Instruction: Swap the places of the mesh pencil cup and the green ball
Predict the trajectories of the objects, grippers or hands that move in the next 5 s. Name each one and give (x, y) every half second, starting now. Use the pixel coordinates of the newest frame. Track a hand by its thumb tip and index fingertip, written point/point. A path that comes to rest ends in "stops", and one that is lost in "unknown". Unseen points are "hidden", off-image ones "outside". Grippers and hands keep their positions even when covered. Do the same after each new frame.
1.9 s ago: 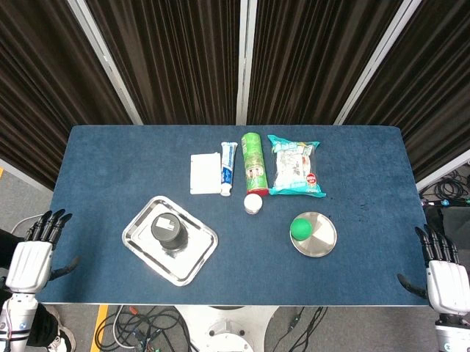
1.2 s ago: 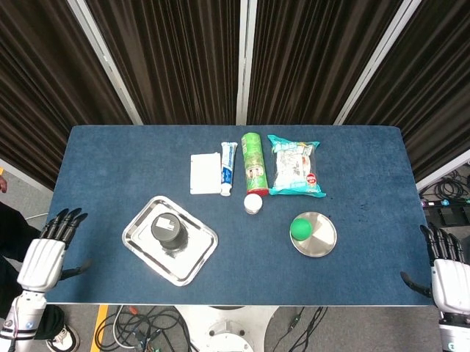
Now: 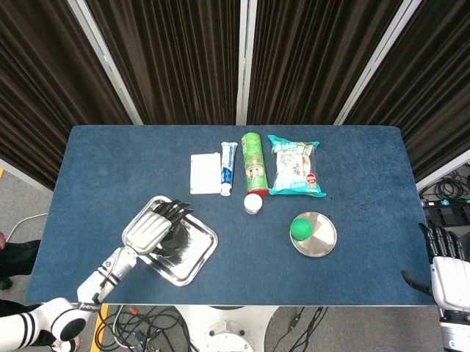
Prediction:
black mesh pencil cup: (169, 231) (170, 232) (184, 231) (220, 231) (245, 230) stops
left robot hand: (177, 252)/(192, 210) (175, 248)/(194, 216) (187, 246)/(200, 224) (224, 245)/(237, 224) (249, 244)/(264, 223) (254, 243)/(274, 220) (251, 246)/(279, 217) (215, 243)/(241, 208) (112, 238)/(109, 192) (81, 248)/(73, 199) (81, 249)/(73, 203)
right robot hand: (402, 271)/(419, 224) (403, 272)/(421, 224) (404, 271)/(422, 224) (412, 273)/(433, 226) (417, 274)/(441, 227) (419, 274)/(443, 228) (419, 274)/(444, 228) (412, 269)/(433, 223) (363, 251)/(363, 202) (316, 243)/(301, 200) (306, 246)/(292, 205)

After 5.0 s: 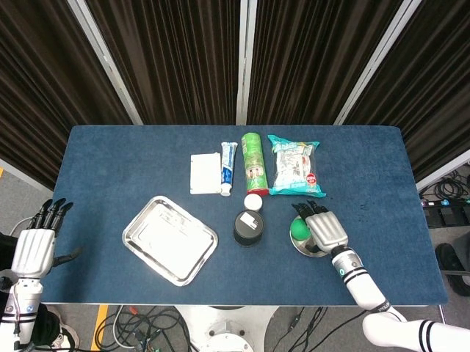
green ball: (300, 229) (300, 229) (301, 231) (302, 224) (274, 255) (250, 265) (237, 266) stops
left robot hand: (81, 249)/(73, 203) (82, 250)/(74, 205) (82, 251)/(75, 205) (82, 250)/(75, 205) (78, 248)/(69, 204) (72, 248)/(61, 203) stops
right robot hand: (306, 246)/(292, 205) (303, 246)/(290, 207) (303, 244)/(293, 218) (303, 238)/(294, 212) (279, 269)/(265, 241) (258, 278)/(239, 253) (246, 278)/(224, 256) (245, 279)/(223, 259) (245, 279)/(221, 258) (252, 279)/(225, 251) (256, 260)/(228, 221)

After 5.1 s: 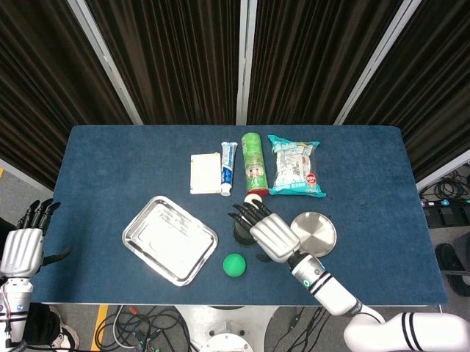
black mesh pencil cup: (248, 228) (248, 228) (249, 226) (265, 220) (312, 223) (317, 232) stops
left robot hand: (71, 248)/(60, 202) (70, 248)/(57, 203) (69, 248)/(57, 203) (72, 246)/(60, 201) (76, 245)/(66, 200) (76, 247)/(65, 202) (79, 248)/(70, 203) (112, 259)/(113, 213) (188, 287)/(222, 250) (223, 290)/(255, 258) (228, 282)/(257, 256)
right robot hand: (256, 256)/(228, 214) (253, 249)/(227, 209) (250, 241)/(230, 205) (265, 236)/(253, 205) (314, 240)/(304, 207) (320, 249)/(309, 213) (322, 246)/(311, 202) (345, 235)/(346, 181) (377, 224)/(395, 169) (376, 226)/(394, 172) (380, 228)/(399, 175)

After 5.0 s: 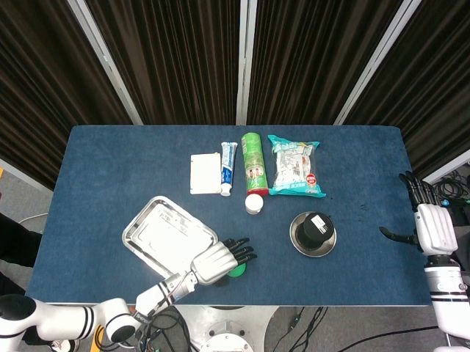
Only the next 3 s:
green ball: (234, 265) (233, 269) (221, 255) (189, 236) (180, 232) (168, 236) (158, 238)
left robot hand: (228, 282)/(257, 256) (230, 284)/(252, 266) (218, 270)/(237, 252) (190, 251)/(204, 230) (180, 248)/(192, 222) (156, 233)/(162, 204) (101, 248)/(96, 210)
right robot hand: (380, 228)/(399, 175) (380, 229)/(399, 176) (381, 229)/(400, 176) (378, 228)/(397, 175) (379, 229)/(398, 176) (381, 235)/(399, 181) (395, 260)/(414, 209)

